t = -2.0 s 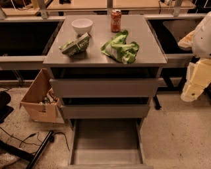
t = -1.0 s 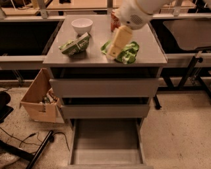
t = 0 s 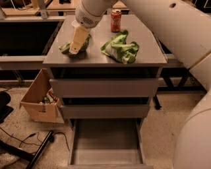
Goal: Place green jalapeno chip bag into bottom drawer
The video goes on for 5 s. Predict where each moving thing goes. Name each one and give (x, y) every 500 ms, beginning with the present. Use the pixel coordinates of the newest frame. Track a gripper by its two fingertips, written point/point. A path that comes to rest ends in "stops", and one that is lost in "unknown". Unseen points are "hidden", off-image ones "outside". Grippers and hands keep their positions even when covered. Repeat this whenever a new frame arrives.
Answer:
green jalapeno chip bag: (75, 45) (75, 45) (75, 46) (74, 44) (74, 42) (73, 41) (73, 38) (76, 32) (85, 23) (100, 34) (113, 65)
robot gripper: (73, 52)/(79, 17) (76, 50)/(82, 22) (80, 50)/(84, 28) (78, 47)/(81, 32) (78, 42)/(79, 35) (79, 39)/(79, 36) (78, 33)/(77, 29) (81, 23)/(80, 19) (91, 11)/(90, 8) (106, 21)/(104, 19) (118, 55)/(119, 52)

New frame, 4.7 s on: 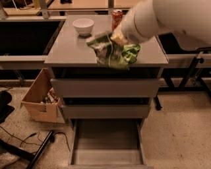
green jalapeno chip bag: (109, 50) (114, 67) (117, 75) (121, 89) (130, 120) (130, 127) (130, 133) (125, 131) (118, 133) (113, 136) (113, 141)
robot gripper: (113, 39)/(112, 36) (120, 58)/(120, 55) (123, 67)/(124, 64) (127, 83)/(128, 80) (136, 118)/(136, 115) (135, 124)/(136, 122) (135, 131)/(135, 129) (127, 129)/(128, 126) (121, 131)/(121, 129) (117, 134)/(117, 132) (117, 139)/(117, 137)

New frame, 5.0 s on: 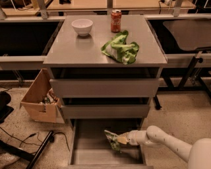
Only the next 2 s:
green jalapeno chip bag: (113, 141) (113, 140) (112, 145) (110, 150) (110, 150)
robot gripper: (117, 139)/(117, 137) (117, 139)/(117, 137) (115, 141)/(120, 135) (114, 145)/(123, 132) (116, 149)/(125, 130)

